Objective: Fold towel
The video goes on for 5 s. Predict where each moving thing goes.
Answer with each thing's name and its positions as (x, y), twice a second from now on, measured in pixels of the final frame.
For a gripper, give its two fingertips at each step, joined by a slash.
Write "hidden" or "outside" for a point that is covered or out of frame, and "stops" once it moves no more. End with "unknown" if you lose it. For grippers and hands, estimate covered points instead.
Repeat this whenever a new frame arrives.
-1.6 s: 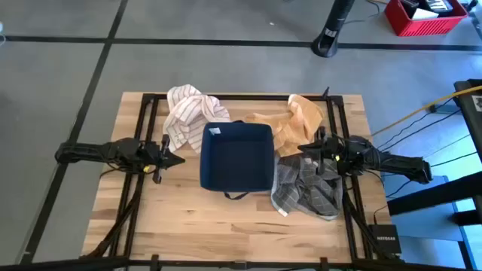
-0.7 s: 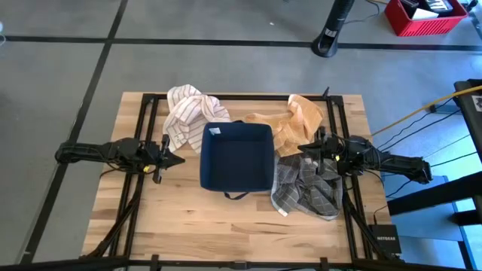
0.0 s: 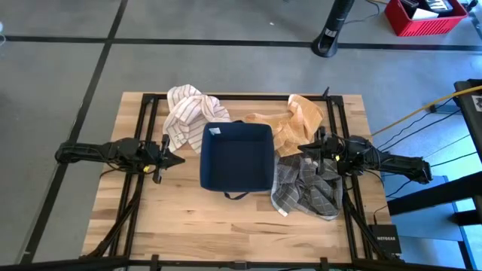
navy fabric basket: (237, 157) (237, 157) (237, 157) (237, 157) (237, 157) (237, 157) (237, 157) (237, 157) (237, 157) (240, 147) (246, 123)
orange towel: (289, 126) (289, 126) (289, 126) (289, 126) (289, 126) (289, 126) (289, 126) (289, 126) (289, 126) (293, 124) (301, 118)
robot's left gripper: (185, 161)/(185, 162) (185, 161)/(185, 162) (185, 161)/(185, 162) (185, 160)/(185, 160) (179, 143)/(179, 143) (202, 136)/(202, 136) (194, 130)/(195, 133) (215, 122)/(218, 130) (223, 122)/(224, 130) (227, 112)/(227, 113) (232, 99)/(232, 100)
robot's right gripper: (297, 148)/(297, 147) (297, 148)/(297, 147) (297, 148)/(297, 147) (298, 147)/(298, 147) (301, 134)/(302, 134) (305, 130)/(305, 129) (295, 125)/(296, 124) (276, 129)/(278, 126) (276, 135)/(277, 132) stops

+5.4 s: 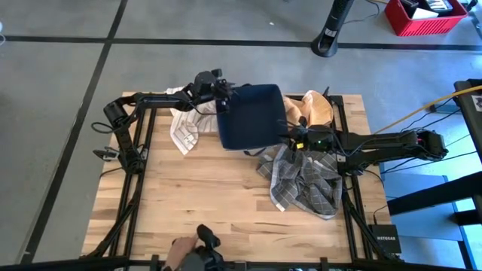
white striped towel: (197, 117) (197, 117) (197, 117) (196, 117) (195, 117) (193, 117) (193, 117) (193, 117) (189, 127) (187, 141) (188, 163)
robot's left gripper: (235, 84)/(236, 89) (207, 93)/(211, 100) (188, 135)/(192, 140) (188, 147)/(190, 150) (179, 165)/(179, 165) (187, 156)/(188, 157) (186, 145)/(192, 149) (187, 144)/(187, 145) (186, 161)/(186, 161) (184, 172)/(184, 172) (181, 198)/(181, 198)
robot's right gripper: (276, 137)/(278, 135) (277, 134)/(278, 132) (277, 135)/(278, 132) (277, 135)/(278, 132) (274, 140)/(275, 137) (267, 157)/(267, 154) (267, 158)/(267, 154) (266, 158)/(267, 155) (263, 162)/(263, 159) (257, 165)/(257, 162) (255, 136)/(256, 133)

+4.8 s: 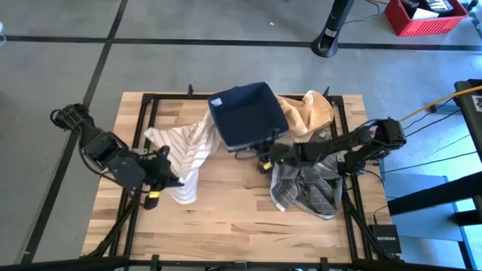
white striped towel: (186, 151) (192, 182) (198, 195) (203, 205) (204, 205) (207, 205) (208, 205) (211, 204) (214, 204) stops
robot's left gripper: (184, 185)/(184, 185) (175, 204)/(175, 204) (198, 187)/(198, 187) (241, 214)/(241, 214) (229, 231)/(227, 238) (204, 225)/(204, 234) (206, 227)/(205, 228) (205, 212)/(205, 212) (202, 198)/(202, 198) (204, 181)/(204, 181) (191, 205)/(191, 205)
robot's right gripper: (253, 145)/(254, 142) (253, 143)/(254, 140) (250, 173)/(250, 166) (271, 190)/(271, 180) (262, 206)/(263, 195) (244, 220)/(245, 210) (243, 224)/(243, 213) (237, 223)/(237, 212) (241, 214)/(242, 205) (269, 223)/(268, 213) (265, 219)/(267, 209)

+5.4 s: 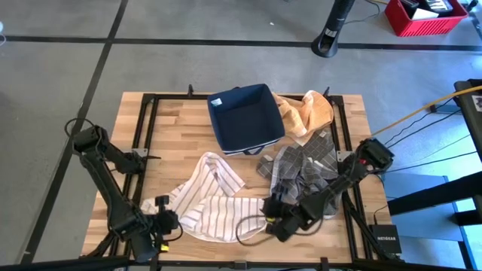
robot's left gripper: (180, 223)/(180, 223) (173, 178)/(177, 187) (177, 239)/(174, 249) (176, 202)/(177, 209) (182, 196)/(183, 203) (180, 215)/(181, 222) (181, 207)/(184, 213) (170, 198)/(175, 203) (174, 197)/(178, 203) (174, 197)/(174, 197) (172, 206)/(172, 206)

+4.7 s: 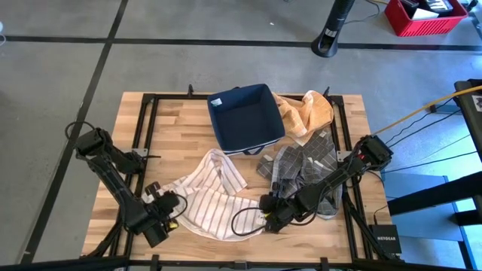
white striped towel: (210, 199) (211, 198) (214, 196) (220, 191) (228, 183) (242, 159) (231, 136) (225, 118) (232, 137) (224, 169) (216, 197)
robot's left gripper: (173, 202)/(174, 202) (169, 204)/(169, 204) (170, 206)/(170, 206) (177, 196)/(177, 196) (176, 155)/(176, 155) (157, 117)/(157, 117) (131, 75)/(131, 75) (128, 61)/(128, 61) (124, 73)/(124, 73) (128, 172)/(128, 172) (150, 214)/(150, 214)
robot's right gripper: (261, 212)/(263, 203) (262, 208)/(264, 199) (266, 204)/(266, 204) (270, 181)/(271, 181) (278, 144)/(278, 144) (300, 110)/(300, 110) (305, 92)/(306, 92) (307, 46)/(307, 46) (311, 64)/(311, 63) (294, 163)/(295, 162) (279, 198)/(279, 197)

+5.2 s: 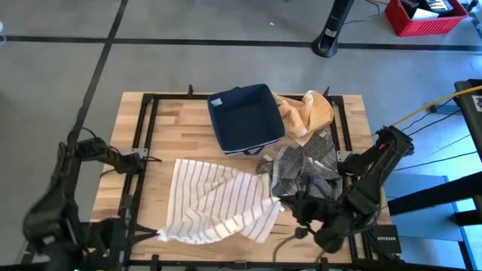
robot's left gripper: (161, 231)/(161, 231) (170, 222)/(170, 222) (180, 214)/(180, 214) (179, 207)/(180, 212) (177, 196)/(181, 201) (177, 196)/(180, 202) (178, 200)/(180, 204) (185, 201)/(187, 205) (181, 198)/(183, 202) (185, 202)/(187, 205) (179, 193)/(182, 198)
robot's right gripper: (278, 198)/(278, 197) (277, 204)/(277, 203) (275, 201)/(275, 201) (271, 195)/(271, 195) stops

